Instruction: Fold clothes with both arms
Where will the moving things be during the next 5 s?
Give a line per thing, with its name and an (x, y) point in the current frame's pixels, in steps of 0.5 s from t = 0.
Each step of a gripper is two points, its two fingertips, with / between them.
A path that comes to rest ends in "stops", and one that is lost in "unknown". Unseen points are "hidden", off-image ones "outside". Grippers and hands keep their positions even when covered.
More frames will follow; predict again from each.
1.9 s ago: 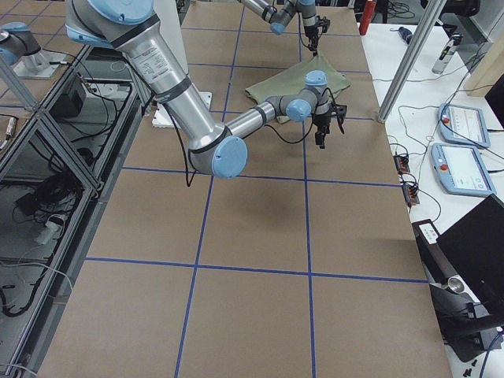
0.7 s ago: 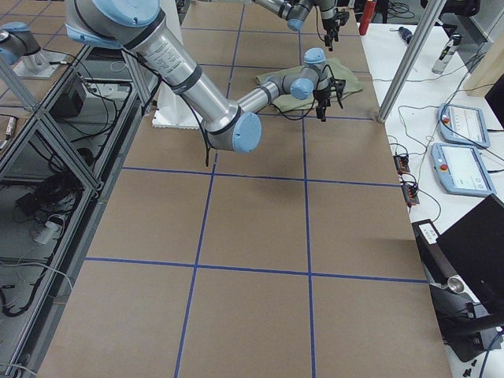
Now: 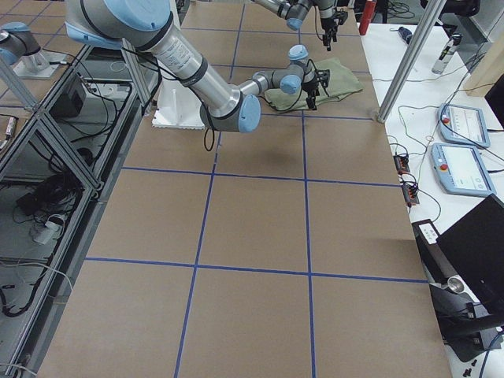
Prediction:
olive green shirt: (312, 84) (312, 84) (311, 84) (311, 84) (309, 85) (307, 85) (304, 88) (299, 100) (293, 111) (288, 112) (289, 113)
robot's right gripper: (318, 96)/(315, 110) (315, 98)/(313, 111) (314, 100)/(312, 111) (313, 102)/(312, 110) (312, 105)/(312, 107) (312, 101)/(312, 101) (301, 109)/(301, 109) (285, 124)/(285, 124) (268, 128)/(268, 128) (264, 130)/(264, 130) (280, 134)/(280, 134)

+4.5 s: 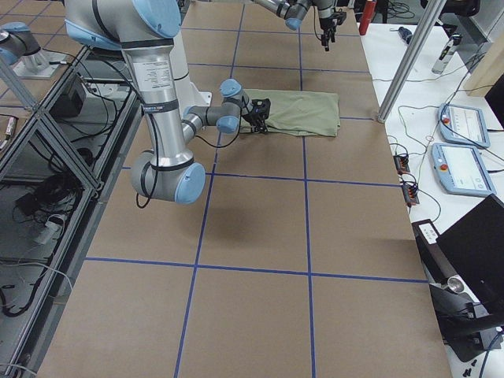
robot's right gripper: (264, 130)/(264, 130) (280, 134)/(280, 134) (289, 124)/(287, 133) (289, 112)/(287, 125) (278, 118)/(279, 129) (276, 127)/(280, 136) (276, 143)/(282, 153) (274, 139)/(279, 149) (292, 118)/(295, 129) (294, 121)/(298, 132) (292, 127)/(294, 132)

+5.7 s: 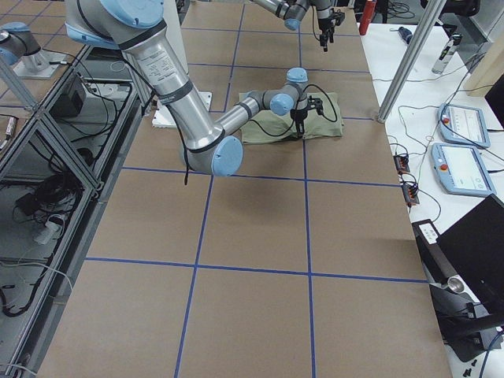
robot's left gripper: (331, 44)/(325, 52) (331, 44)/(325, 52) (328, 47)/(323, 54) (302, 60)/(299, 63) (268, 76)/(267, 77) (248, 90)/(249, 92) (244, 96)/(245, 97) (244, 98)/(245, 100) stops
robot's right gripper: (300, 138)/(300, 138) (300, 141)/(301, 145) (310, 123)/(310, 137) (297, 120)/(293, 136) (275, 118)/(269, 134) (269, 122)/(263, 139) (268, 122)/(262, 139) (268, 123)/(261, 140) (266, 124)/(260, 141) (263, 122)/(252, 136) (256, 119)/(243, 130)

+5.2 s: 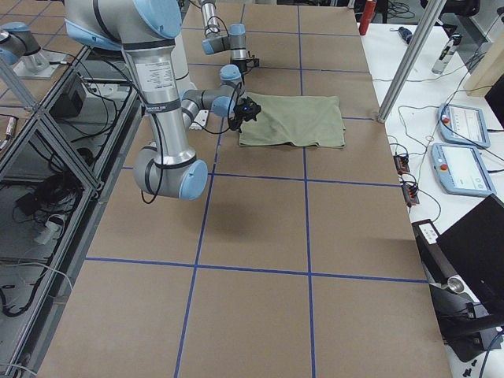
olive green shirt: (291, 120) (291, 120) (291, 120) (291, 120) (291, 119) (281, 117) (271, 116) (275, 118) (277, 118) stops
robot's left gripper: (242, 100)/(242, 100) (242, 100)/(242, 100) (242, 99)/(242, 99) (242, 99)/(242, 99) (241, 96)/(241, 96) (230, 74)/(230, 74) (239, 72)/(239, 72) (265, 85)/(265, 86) (283, 88)/(283, 89) (288, 96)/(288, 96) (291, 93)/(291, 96)
robot's right gripper: (254, 121)/(241, 132) (252, 127)/(238, 137) (252, 126)/(240, 135) (248, 128)/(246, 130) (248, 125)/(247, 125) (236, 101)/(235, 102) (239, 95)/(238, 96) (266, 108)/(265, 109) (281, 114)/(281, 114) (288, 118)/(287, 119) (295, 120)/(291, 125)

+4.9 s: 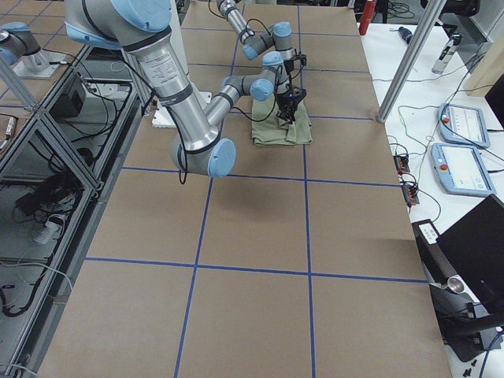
robot's left gripper: (290, 95)/(290, 97) (296, 81)/(296, 86) (301, 72)/(300, 78) (302, 72)/(300, 77) (302, 72)/(300, 77) (300, 73)/(299, 78) (285, 88)/(284, 95) (283, 93)/(283, 101) (297, 93)/(298, 102) (313, 85)/(315, 95) (322, 68)/(323, 77)
robot's right gripper: (293, 121)/(291, 124) (296, 109)/(287, 120) (279, 110)/(273, 122) (281, 118)/(278, 130) (304, 127)/(302, 137) (325, 128)/(324, 138) (327, 124)/(327, 135) (327, 123)/(327, 134) (327, 123)/(327, 134) (327, 124)/(327, 136) (328, 130)/(329, 143)

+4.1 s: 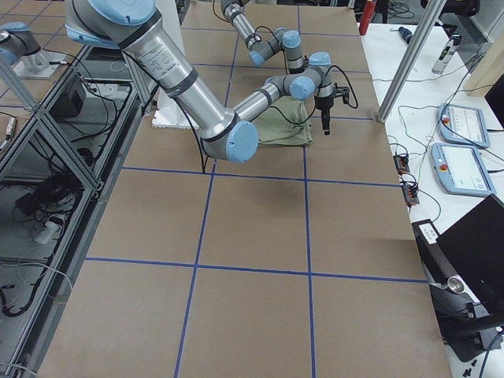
robot's left gripper: (300, 92)/(302, 101) (314, 84)/(317, 94) (323, 62)/(322, 71) (325, 24)/(320, 32) outside outside outside stops
robot's right gripper: (327, 123)/(327, 135) (326, 124)/(327, 136) (328, 134)/(330, 148) (328, 163)/(334, 180) (298, 212)/(306, 236) (261, 235)/(265, 263) stops

